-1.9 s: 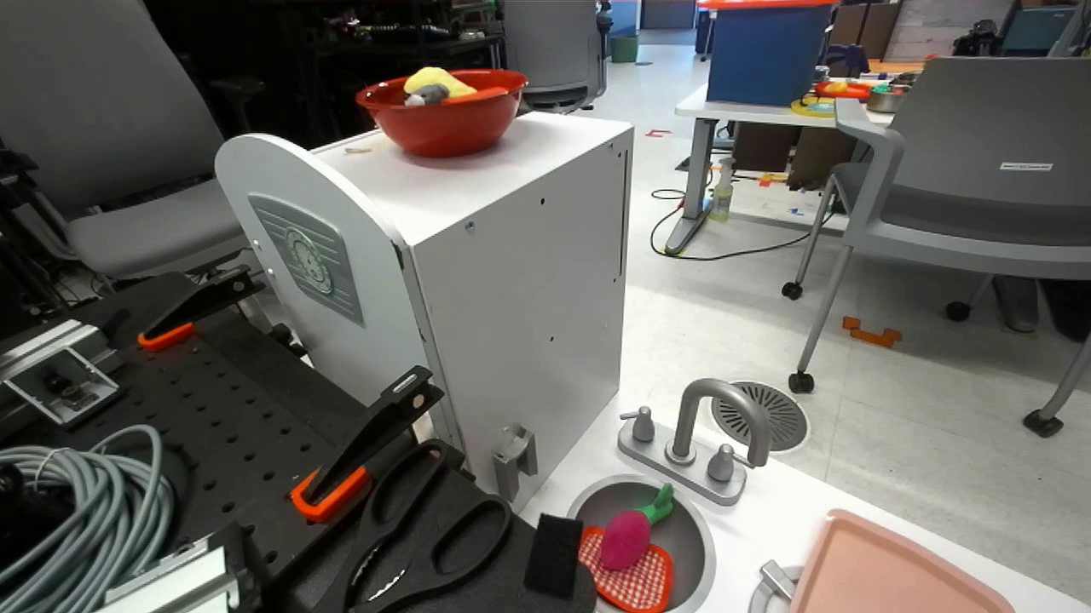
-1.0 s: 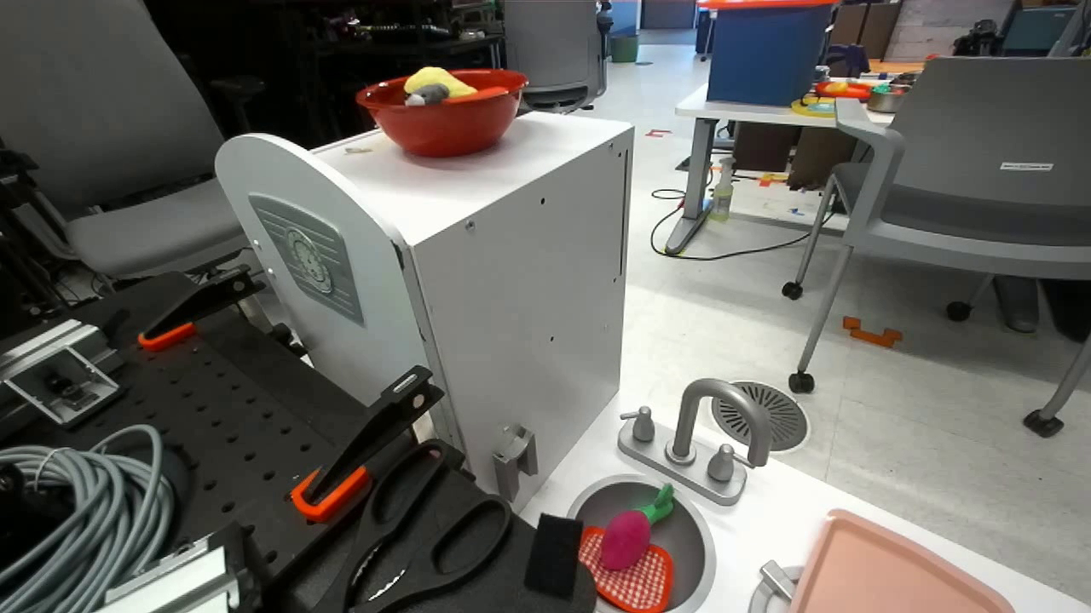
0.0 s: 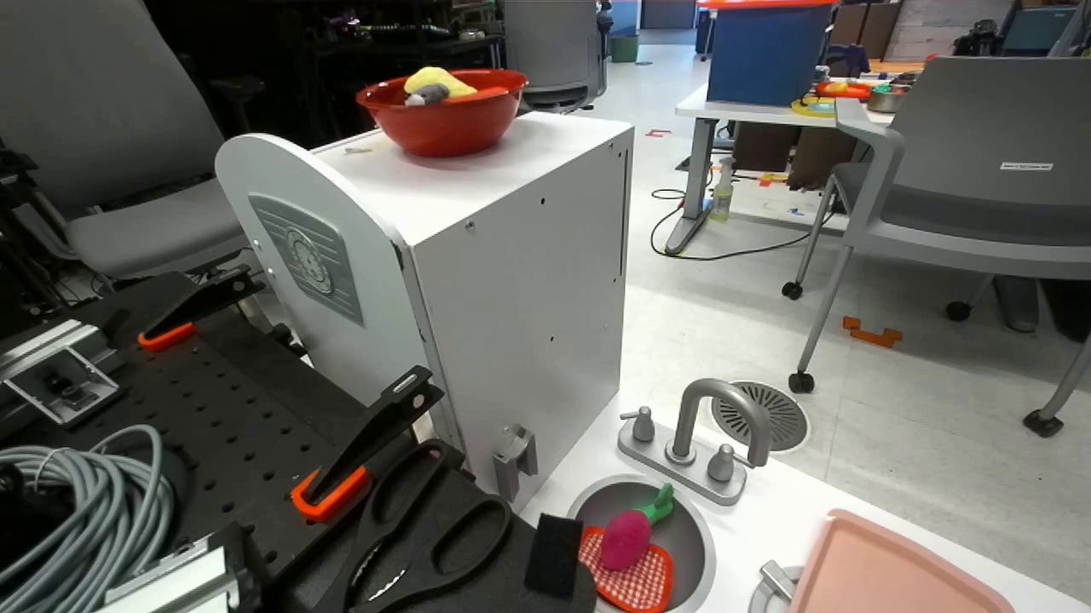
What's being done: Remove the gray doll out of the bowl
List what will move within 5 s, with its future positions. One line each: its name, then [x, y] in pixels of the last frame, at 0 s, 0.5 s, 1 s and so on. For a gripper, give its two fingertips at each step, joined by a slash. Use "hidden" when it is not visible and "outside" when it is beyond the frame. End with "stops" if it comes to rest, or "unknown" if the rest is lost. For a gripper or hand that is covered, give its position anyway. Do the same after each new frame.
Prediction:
black robot gripper: outside outside outside outside outside outside outside outside outside [361, 68]/[451, 60] [390, 97]/[475, 88]

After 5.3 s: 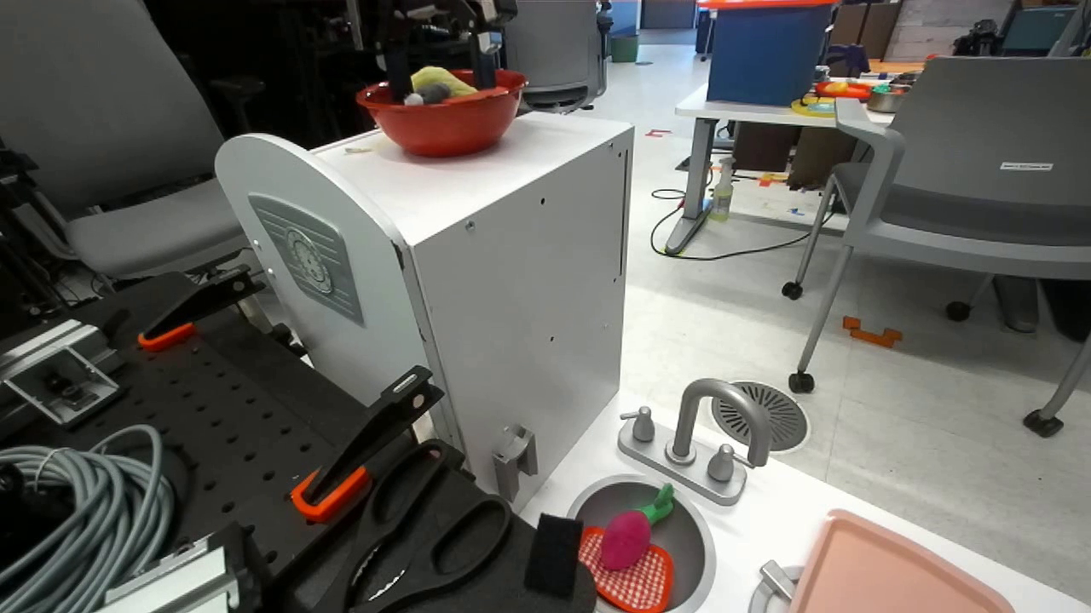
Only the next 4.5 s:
gray plush doll: [435, 100] [441, 100] [448, 99] [453, 97] [461, 81] [473, 35] [450, 24] [416, 24] [371, 21] [331, 10]
black robot gripper: [402, 102]/[486, 92] [415, 103]/[473, 95] [428, 103]/[460, 98] [437, 102]/[452, 98] [446, 75]/[461, 72] [462, 14]/[477, 10] outside outside outside outside

